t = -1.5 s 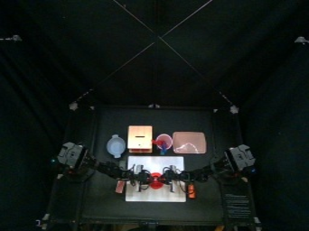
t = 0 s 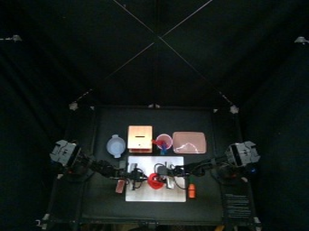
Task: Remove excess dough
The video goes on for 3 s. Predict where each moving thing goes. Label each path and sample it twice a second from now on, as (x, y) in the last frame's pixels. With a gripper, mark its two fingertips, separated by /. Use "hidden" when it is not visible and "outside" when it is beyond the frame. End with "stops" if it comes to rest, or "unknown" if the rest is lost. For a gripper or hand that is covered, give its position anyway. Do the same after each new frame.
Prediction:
small red dough piece: (156, 181) (156, 181) (156, 181) (156, 180) (158, 178) (159, 175) (161, 173)
right gripper: (154, 178)/(157, 182) (154, 179)/(157, 181) (154, 179)/(156, 181) (154, 178)/(156, 180) (156, 176)/(158, 178) (158, 173)/(159, 176) (159, 171)/(161, 174)

